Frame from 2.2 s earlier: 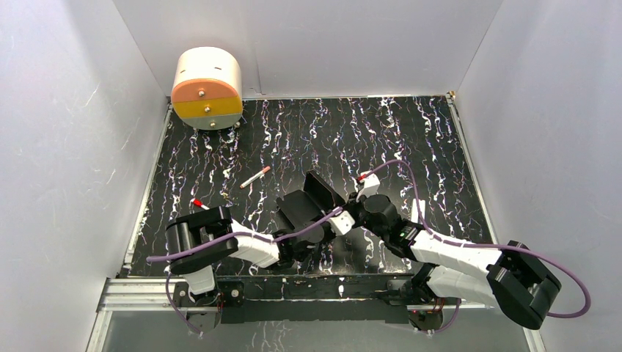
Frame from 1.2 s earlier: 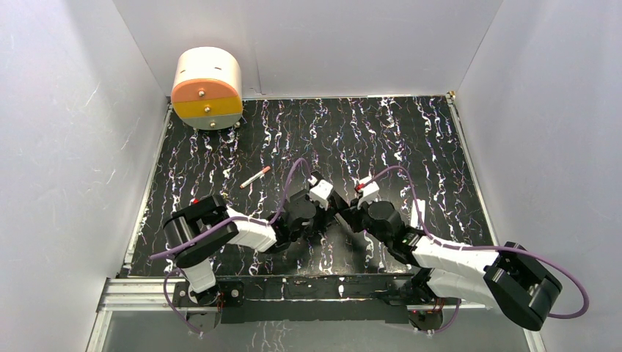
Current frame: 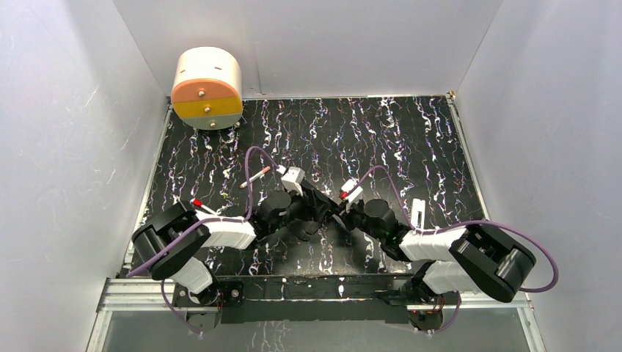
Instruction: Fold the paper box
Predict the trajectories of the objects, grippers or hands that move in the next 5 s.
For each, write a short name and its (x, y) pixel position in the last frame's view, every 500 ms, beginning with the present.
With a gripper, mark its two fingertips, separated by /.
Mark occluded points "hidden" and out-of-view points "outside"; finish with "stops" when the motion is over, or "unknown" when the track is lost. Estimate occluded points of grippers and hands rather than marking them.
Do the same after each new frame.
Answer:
robot's left gripper: (318, 199)/(329, 203) (326, 201)/(326, 201) (325, 200)/(325, 200) (326, 199)/(326, 199) (326, 199)/(326, 199) (327, 200)/(327, 200) (314, 196)/(322, 200) (273, 168)/(290, 168) (285, 174)/(294, 172) (290, 180)/(294, 179) (295, 199)/(297, 198)
robot's right gripper: (334, 209)/(335, 208) (333, 208)/(334, 207) (329, 210)/(337, 203) (329, 219)/(337, 210) (328, 208)/(333, 203) (326, 202)/(327, 200) (326, 200)/(326, 200) (325, 204)/(325, 204) (322, 203)/(322, 203) (327, 196)/(327, 196) (326, 194)/(326, 194)

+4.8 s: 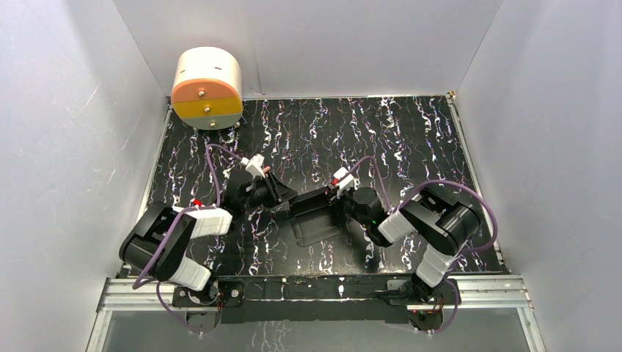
robot's left gripper: (295, 195)/(297, 194) (292, 200)/(300, 198) (306, 197)/(315, 197) (311, 198)/(317, 198) (312, 196)/(317, 197) (312, 196)/(317, 196) (313, 195)/(317, 196) (313, 195)/(317, 196) (312, 195)/(317, 195) (314, 196)/(319, 197) (317, 198)/(322, 199)
robot's right gripper: (328, 194)/(328, 194) (323, 196)/(323, 196) (322, 197)/(322, 197) (323, 198)/(325, 197) (328, 203)/(334, 197) (335, 199)/(342, 190) (351, 189)/(359, 182) (338, 182)/(344, 176) (334, 197)/(337, 191) (328, 202)/(331, 195) (324, 204)/(327, 198)

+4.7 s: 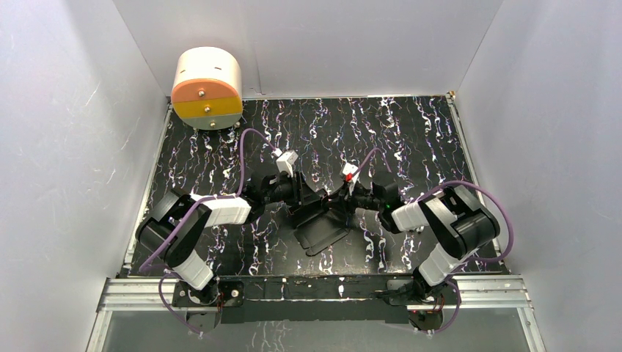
black paper box: (321, 223) (326, 224) (330, 224) (329, 223) (325, 219) (325, 216) (333, 212) (336, 201) (333, 198) (332, 199) (331, 203)
robot's left gripper: (315, 196)/(319, 197) (318, 200)/(324, 200) (320, 201)/(326, 202) (319, 198)/(325, 198) (318, 196)/(324, 195) (317, 197)/(322, 196) (323, 199)/(328, 198) (322, 209)/(328, 208) (306, 197)/(319, 195) (308, 196)/(323, 191) (316, 193)/(325, 191)
robot's right gripper: (325, 204)/(328, 197) (324, 203)/(326, 198) (323, 201)/(325, 197) (322, 197)/(325, 194) (324, 194)/(327, 191) (323, 195)/(327, 193) (331, 190)/(335, 188) (331, 189)/(334, 188) (334, 192)/(346, 187) (332, 195)/(346, 186) (327, 202)/(339, 194)

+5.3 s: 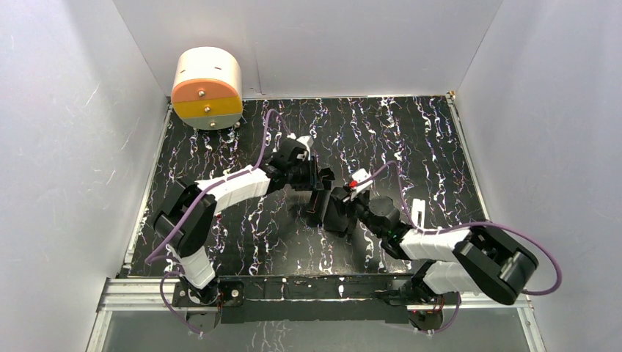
black paper box: (330, 206) (328, 211) (326, 215) (326, 219) (327, 220) (328, 220) (327, 220) (326, 222) (326, 223) (323, 224) (320, 225)
robot's left gripper: (317, 187)/(322, 187) (312, 189)/(317, 190) (314, 194)/(318, 196) (316, 195)/(320, 197) (317, 195)/(321, 197) (317, 195)/(321, 197) (318, 196)/(326, 199) (310, 198)/(325, 200) (314, 190)/(325, 188) stops
robot's right gripper: (331, 195)/(344, 186) (346, 189)/(360, 180) (335, 185)/(345, 176) (332, 181)/(332, 180) (336, 187)/(336, 187) (333, 193)/(333, 193) (331, 195)/(332, 195) (331, 197)/(331, 197) (330, 197)/(331, 197) (329, 198)/(330, 198) (329, 204)/(333, 200)

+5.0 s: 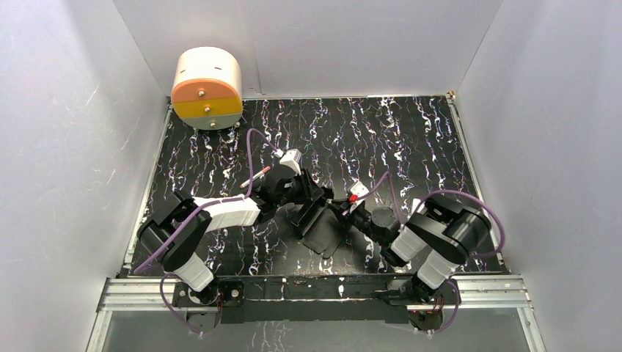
black paper box: (320, 225) (320, 225) (319, 226) (319, 228) (316, 233) (306, 238) (300, 238) (300, 238) (299, 238) stops
robot's left gripper: (317, 191)/(322, 191) (317, 191)/(322, 192) (318, 193)/(323, 193) (319, 193)/(324, 194) (320, 195)/(325, 197) (315, 196)/(324, 198) (288, 195)/(301, 197) (262, 220)/(275, 220) (266, 226)/(276, 226) (275, 218)/(278, 219) (275, 213)/(276, 214)
robot's right gripper: (328, 204)/(332, 201) (342, 186)/(352, 178) (334, 178)/(341, 170) (326, 195)/(329, 187) (326, 203)/(329, 194) (326, 213)/(330, 203) (324, 216)/(327, 206) (323, 216)/(327, 206) (322, 216)/(325, 206) (322, 222)/(326, 212) (324, 225)/(329, 214)

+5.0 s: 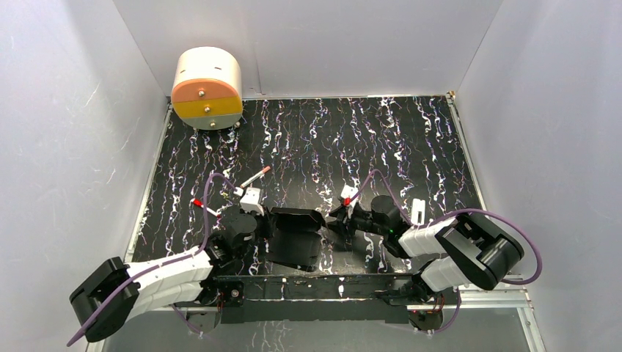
black paper box: (295, 237) (294, 237) (292, 237) (291, 235) (295, 230) (299, 224) (302, 221) stops
robot's left gripper: (275, 213)/(276, 214) (276, 211)/(277, 212) (275, 211)/(276, 211) (276, 210)/(278, 211) (277, 210)/(278, 211) (278, 210)/(279, 211) (280, 212)/(283, 213) (276, 211)/(287, 214) (270, 202)/(286, 204) (281, 185)/(297, 185) (305, 193)/(316, 192)
robot's right gripper: (324, 225)/(329, 214) (323, 226)/(327, 214) (322, 231)/(326, 219) (316, 232)/(319, 222) (314, 222)/(319, 213) (313, 210)/(318, 203) (315, 201)/(318, 198) (314, 201)/(317, 198) (314, 201)/(317, 198) (313, 202)/(316, 199) (315, 197)/(318, 195)

